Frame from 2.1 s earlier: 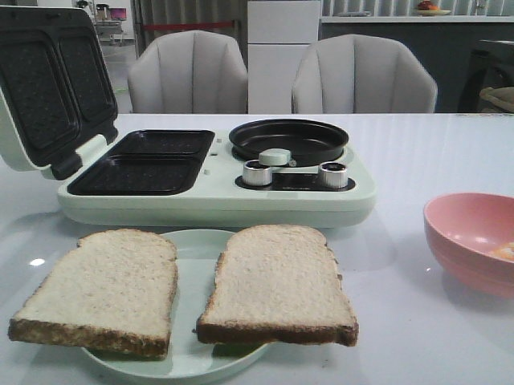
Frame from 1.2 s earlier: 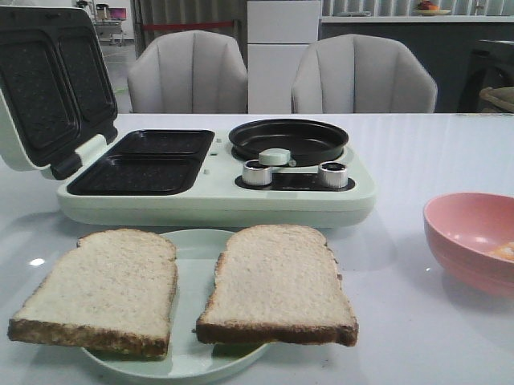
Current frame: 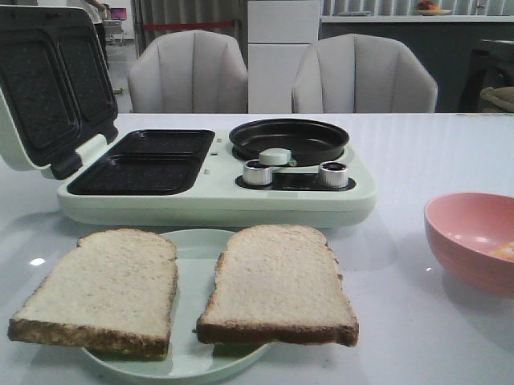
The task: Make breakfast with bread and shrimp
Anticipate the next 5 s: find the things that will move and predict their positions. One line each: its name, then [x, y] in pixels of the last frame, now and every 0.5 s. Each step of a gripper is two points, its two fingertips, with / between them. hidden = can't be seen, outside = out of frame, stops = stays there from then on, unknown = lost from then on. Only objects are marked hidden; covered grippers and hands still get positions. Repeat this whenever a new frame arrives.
bread slice: [100, 293] [100, 293] [100, 293] [100, 293] [107, 288] [115, 252] [119, 147] [135, 67] [152, 89] [168, 111] [169, 127]
robot's left gripper: outside outside outside [19, 270]/outside [66, 253]/[55, 328] [58, 265]/[54, 288] [20, 20]/[23, 44] outside/[78, 12] [143, 40]/[146, 52] [143, 81]/[146, 92] [130, 79]/[138, 108]

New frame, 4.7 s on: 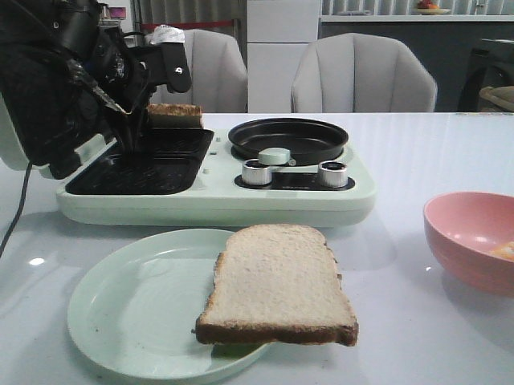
bread slice: [172, 117] [167, 132] stops
bread slice: [277, 287] [277, 287] [277, 287] [277, 287] [277, 287] [277, 287] [277, 287] [274, 288] [265, 292] [258, 178] [216, 157]
robot's left gripper: [142, 80]/[148, 98] [125, 77]/[134, 107] [98, 33]/[121, 66] outside/[13, 27] outside outside stops
robot's right gripper: outside outside outside outside outside [490, 221]/outside [313, 298]/[382, 320] [276, 277]/[335, 297] [290, 280]/[315, 289] [282, 142]/[307, 154] [187, 97]/[208, 108]

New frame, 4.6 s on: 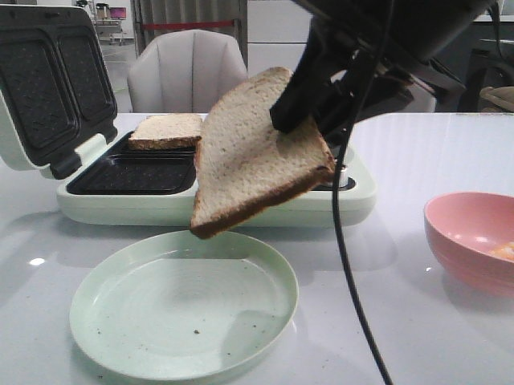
bread slice: [257, 154] [208, 158] [158, 162] [129, 164] stops
robot's right gripper: [272, 117]/[297, 129] [176, 99]/[196, 110] [142, 130]/[177, 149] [180, 74]/[221, 87] outside outside outside stops

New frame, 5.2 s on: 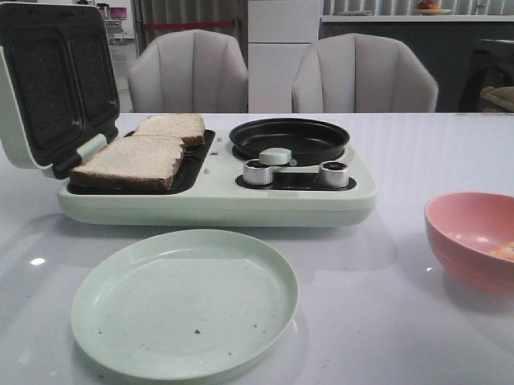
mint green sandwich maker lid: [56, 86] [87, 104] [119, 122] [143, 136] stops
pink bowl: [487, 243] [487, 243] [487, 243] [487, 243] [487, 243] [487, 243] [487, 243] [486, 241] [461, 175] [436, 109] [381, 38]
orange shrimp pieces: [506, 253] [506, 253] [506, 253] [506, 253] [506, 253] [506, 253] [506, 253] [505, 251] [473, 190] [441, 128] [383, 67]
robot's left gripper: outside outside [102, 11]/[109, 7] outside outside stops

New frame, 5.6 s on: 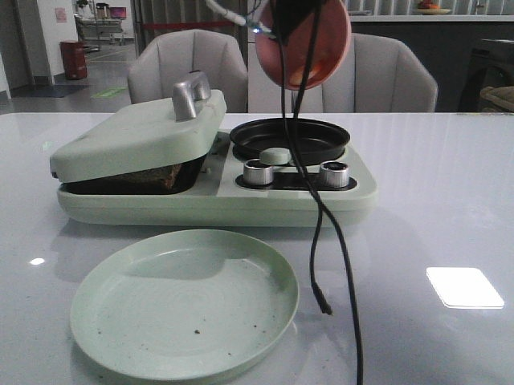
pink bowl: [303, 40] [302, 35] [305, 40] [310, 41] [324, 33] [337, 25] [412, 46] [494, 143] [499, 204] [498, 231] [498, 231]
orange shrimp pieces: [308, 74] [306, 70] [308, 76] [308, 87] [299, 117] [289, 146] [288, 152] stops
robot's right gripper: outside outside outside [314, 19]/[318, 2] outside outside outside outside outside outside [480, 127]/outside

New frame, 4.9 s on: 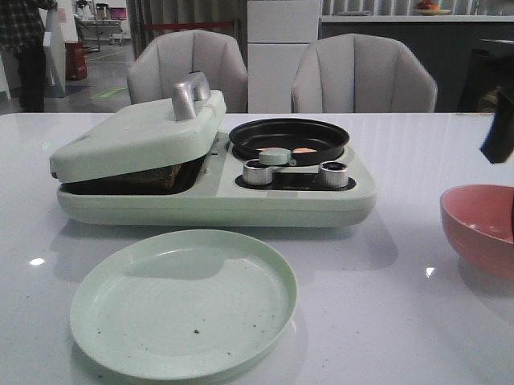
robot's right gripper: [506, 157]/outside outside outside stops

